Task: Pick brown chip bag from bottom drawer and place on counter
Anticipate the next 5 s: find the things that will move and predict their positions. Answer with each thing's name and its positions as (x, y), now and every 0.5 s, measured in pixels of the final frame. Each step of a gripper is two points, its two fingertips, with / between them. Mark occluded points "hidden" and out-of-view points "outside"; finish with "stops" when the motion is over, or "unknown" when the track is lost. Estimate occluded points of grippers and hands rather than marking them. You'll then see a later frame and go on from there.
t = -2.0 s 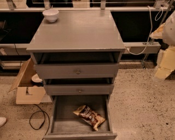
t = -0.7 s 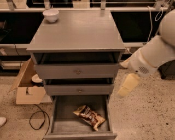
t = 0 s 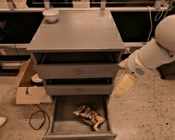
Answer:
robot gripper: (115, 97)/(115, 91) (109, 104)/(109, 98) (102, 115)/(101, 110) (94, 117)/(95, 112) (89, 112)/(92, 108) (88, 113)/(92, 108) (86, 115)/(91, 109) (85, 117)/(91, 111) (85, 120)/(91, 112) (85, 121)/(91, 113) (84, 122)/(90, 115)

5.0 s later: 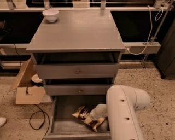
brown chip bag: (89, 118) (86, 115) (86, 110) (87, 103) (86, 105) (86, 100) (85, 92) (85, 88) (86, 83) (85, 68) (85, 53)
robot gripper: (84, 122)/(90, 115) (85, 117)/(88, 112) (87, 112)/(89, 108) (89, 106)/(90, 101) (88, 107)/(89, 103) (89, 103)/(90, 97) (91, 95)/(91, 88) (91, 91)/(91, 83) (92, 86)/(92, 78) (93, 72)/(92, 62) (95, 57)/(93, 45)

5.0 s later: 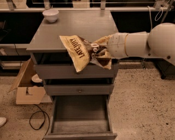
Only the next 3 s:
brown chip bag: (85, 53) (86, 49) (89, 39) (84, 31) (79, 23) (76, 18) (76, 18)
robot gripper: (95, 57)/(93, 45) (95, 53)/(93, 42) (97, 42)/(95, 32) (90, 34)/(89, 25) (83, 26)/(83, 18) (79, 21)/(79, 13) (79, 21)/(80, 13)

